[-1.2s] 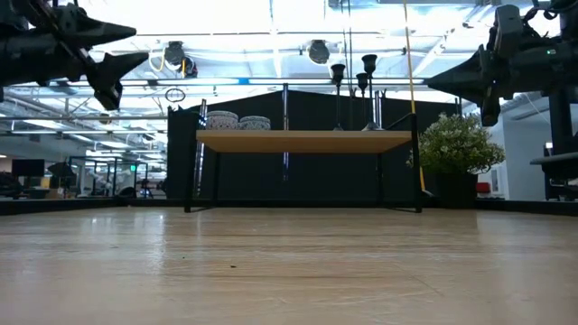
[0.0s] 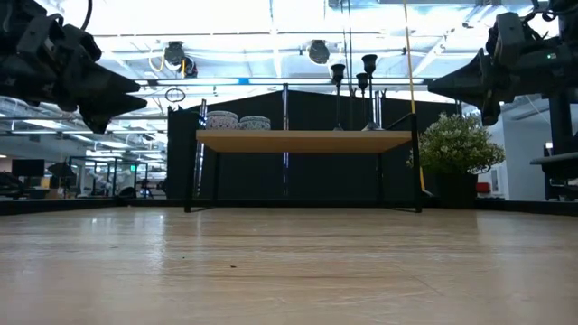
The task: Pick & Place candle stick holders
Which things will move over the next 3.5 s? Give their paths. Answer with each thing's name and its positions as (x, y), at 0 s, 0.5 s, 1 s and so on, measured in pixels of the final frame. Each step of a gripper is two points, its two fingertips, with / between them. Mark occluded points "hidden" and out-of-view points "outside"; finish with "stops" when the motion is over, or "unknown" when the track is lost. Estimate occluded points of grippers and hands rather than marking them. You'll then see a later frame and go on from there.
robot's right gripper: (428, 90)/(428, 90) (437, 107)/(437, 107) stops

